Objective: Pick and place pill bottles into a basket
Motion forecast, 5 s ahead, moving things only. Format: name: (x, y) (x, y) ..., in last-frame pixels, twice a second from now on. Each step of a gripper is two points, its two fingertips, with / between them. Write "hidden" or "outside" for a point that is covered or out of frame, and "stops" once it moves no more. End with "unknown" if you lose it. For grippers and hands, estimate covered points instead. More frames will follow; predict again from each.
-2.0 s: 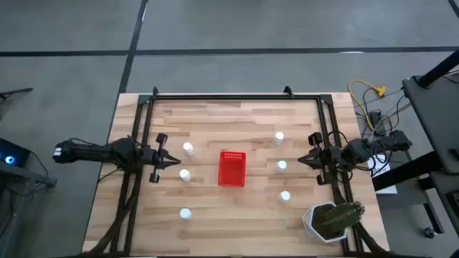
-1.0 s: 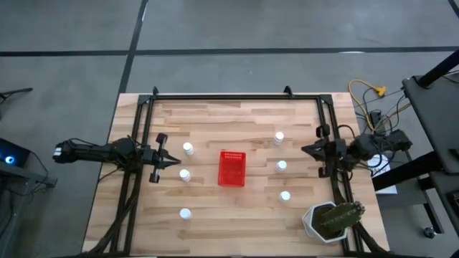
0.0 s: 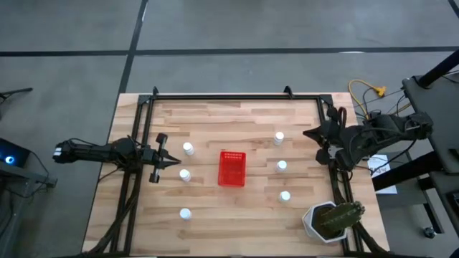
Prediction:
robot's right gripper: (303, 133)/(303, 133) (308, 124)/(308, 124) (302, 117)/(302, 117) (296, 113)/(296, 113) (294, 115)/(294, 113) (293, 124)/(294, 114) (293, 133)/(291, 120) (287, 136)/(285, 124) (281, 140)/(279, 128) (275, 144)/(272, 134) (276, 145)/(274, 134)

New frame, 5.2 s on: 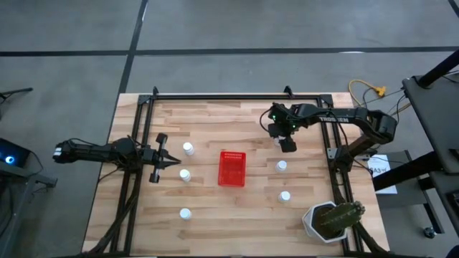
white pill bottle: (278, 139) (278, 139) (277, 136) (274, 134) (265, 139) (254, 149) (243, 153) (240, 155) stops
robot's right gripper: (278, 143)/(276, 132) (279, 143)/(277, 134) (278, 140)/(277, 135) (275, 135)/(274, 129) (267, 142)/(265, 136) (255, 153)/(253, 147) (246, 154)/(243, 148) (242, 159)/(239, 153) stops

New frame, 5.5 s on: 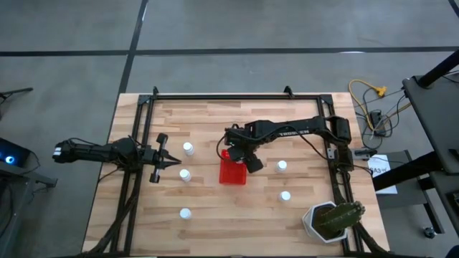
robot's right gripper: (242, 160)/(239, 154) (244, 160)/(240, 152) (241, 160)/(237, 152) (233, 170)/(228, 163) (235, 168)/(230, 160) (237, 165)/(232, 157) (233, 164)/(229, 157) (231, 162)/(227, 155) (237, 159)/(233, 152) (233, 159)/(229, 151) (241, 160)/(237, 153)

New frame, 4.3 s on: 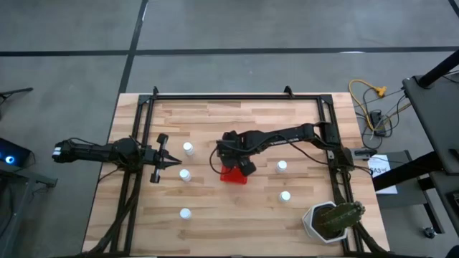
white pill bottle: (281, 166) (281, 166) (281, 166) (281, 166) hidden (281, 166) (281, 166) (281, 166) hidden hidden (240, 149)
robot's right gripper: (236, 160)/(232, 152) (235, 159)/(231, 151) (242, 162)/(238, 154) (259, 167)/(255, 159) (275, 169)/(273, 161) (281, 170)/(279, 162) (282, 170)/(279, 162) (282, 171)/(280, 163) (278, 169)/(276, 163) (263, 161)/(261, 155) (245, 152)/(245, 146)

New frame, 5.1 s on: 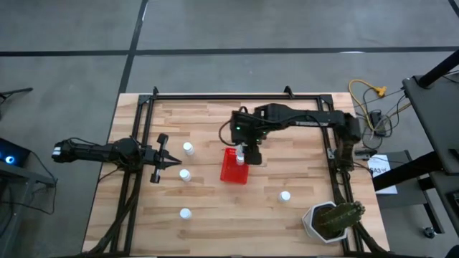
white pill bottle: (240, 149) (233, 148) (232, 149) (231, 150) (231, 150) stops
robot's right gripper: (244, 152)/(243, 145) (236, 151)/(236, 145) (235, 150)/(235, 143) (232, 151)/(232, 144) (232, 153)/(232, 147) (231, 154)/(231, 148) (231, 156)/(231, 150) (233, 154)/(233, 147) (233, 154)/(232, 146) (235, 151)/(235, 143) (235, 150)/(235, 141)

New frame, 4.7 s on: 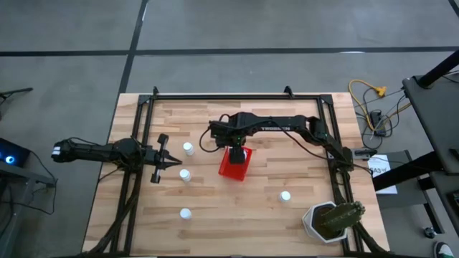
robot's right gripper: (234, 151)/(234, 143) (237, 149)/(237, 141) (240, 162)/(238, 153) (257, 177)/(255, 168) (280, 184)/(278, 175) (285, 200)/(282, 191) stops

